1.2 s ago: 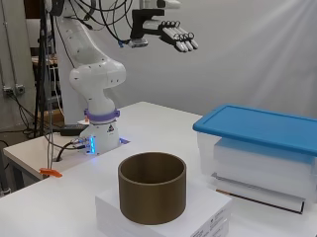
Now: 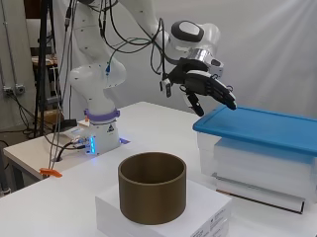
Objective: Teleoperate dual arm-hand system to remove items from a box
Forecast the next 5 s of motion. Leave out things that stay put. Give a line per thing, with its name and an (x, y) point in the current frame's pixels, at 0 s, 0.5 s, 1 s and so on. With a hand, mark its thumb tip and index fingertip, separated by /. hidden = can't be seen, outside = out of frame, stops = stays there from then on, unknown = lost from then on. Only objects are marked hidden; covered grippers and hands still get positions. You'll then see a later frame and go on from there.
blue plastic lid: (267, 129) (267, 129) (268, 123) (274, 107) (284, 98) (289, 93) hidden hidden hidden hidden hidden
five-fingered robot hand: (201, 115)/(234, 103) (204, 119)/(229, 114) (207, 107)/(229, 98) (213, 74)/(241, 74) (229, 61)/(253, 57) (241, 60)/(262, 54) (245, 76)/(265, 74) (250, 92)/(268, 94) (253, 108)/(277, 117) (258, 124)/(284, 135) (263, 131)/(283, 136)

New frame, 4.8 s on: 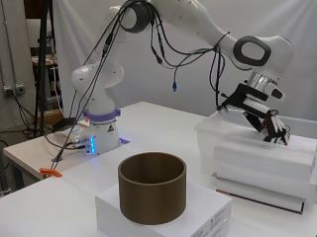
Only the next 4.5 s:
red and white snack packet: (273, 132) (267, 124) (259, 91) (182, 83) (134, 110) (103, 157) (145, 140) (168, 179) stops
five-fingered robot hand: (263, 131)/(287, 140) (263, 130)/(278, 130) (253, 99)/(267, 96) (173, 87)/(182, 86) (126, 114)/(129, 117) (98, 160)/(97, 167) (132, 131)/(136, 137) (160, 106)/(176, 109) (202, 70)/(222, 67) (214, 70)/(232, 67)

